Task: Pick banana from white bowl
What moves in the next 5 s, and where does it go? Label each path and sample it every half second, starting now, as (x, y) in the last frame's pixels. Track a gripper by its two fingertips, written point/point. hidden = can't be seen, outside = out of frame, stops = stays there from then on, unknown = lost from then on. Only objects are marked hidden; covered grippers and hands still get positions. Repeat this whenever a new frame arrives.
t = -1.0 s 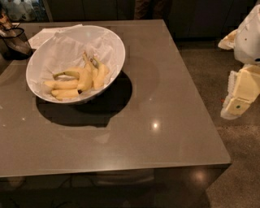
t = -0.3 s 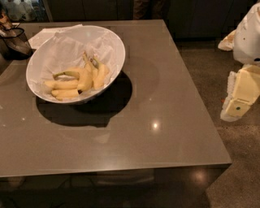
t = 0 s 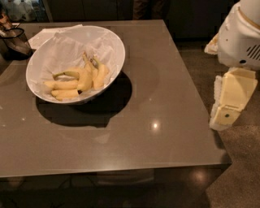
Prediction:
robot gripper: (217, 127)/(206, 50) (200, 133)/(185, 49) (196, 130)/(182, 44) (164, 116)/(159, 41) (135, 108)/(134, 38) (124, 102)/(126, 34) (105, 89)/(109, 25) (88, 79)/(94, 21) (79, 77)/(88, 24) (72, 79)/(86, 36) (68, 80)/(85, 44)

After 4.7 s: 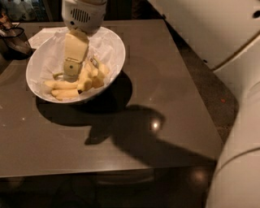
yellow banana with green stem: (80, 76) (80, 76) (80, 76) (80, 76) (80, 76) (80, 76) (80, 76) (80, 77) (79, 78) (76, 80) (76, 81)
robot gripper: (69, 80)/(85, 40) (67, 81)/(85, 46) (65, 82)/(85, 53) (64, 83)/(87, 58) (68, 82)/(93, 61) (70, 83)/(93, 67) (66, 86)/(90, 69) (64, 89)/(87, 72) (67, 90)/(84, 75) (69, 91)/(81, 78) (71, 89)/(80, 77)

